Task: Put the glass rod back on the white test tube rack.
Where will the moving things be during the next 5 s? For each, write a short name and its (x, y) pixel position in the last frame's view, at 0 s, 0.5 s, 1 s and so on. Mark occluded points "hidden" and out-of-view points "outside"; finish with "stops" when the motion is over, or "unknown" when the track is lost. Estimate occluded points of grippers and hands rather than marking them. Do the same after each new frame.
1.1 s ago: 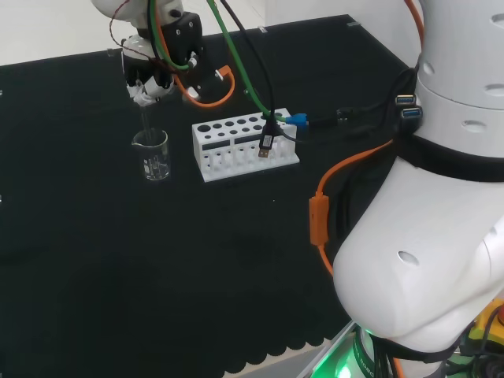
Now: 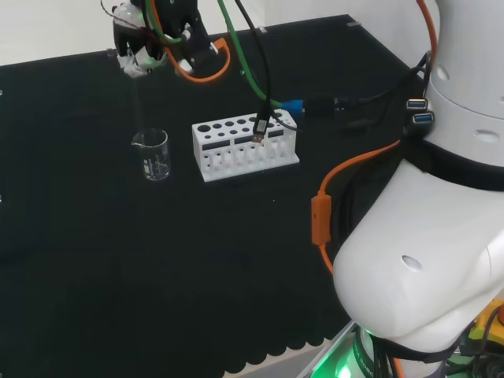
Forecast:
clear glass rod: (137, 99) (144, 81) (163, 71) (205, 59) (220, 61) (217, 69) (217, 77) (218, 84) (216, 95) (213, 99) (213, 105)
robot's hand: (136, 65) (144, 47) (164, 37) (210, 26) (223, 30) (219, 38) (219, 45) (223, 51) (217, 63) (216, 66) (214, 72)

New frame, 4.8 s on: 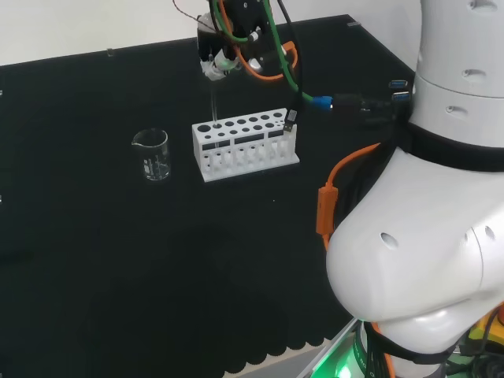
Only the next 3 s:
clear glass rod: (213, 102) (212, 109) stops
robot's hand: (215, 69) (212, 76) (211, 83) (214, 82) (217, 79) (218, 72) (228, 58)

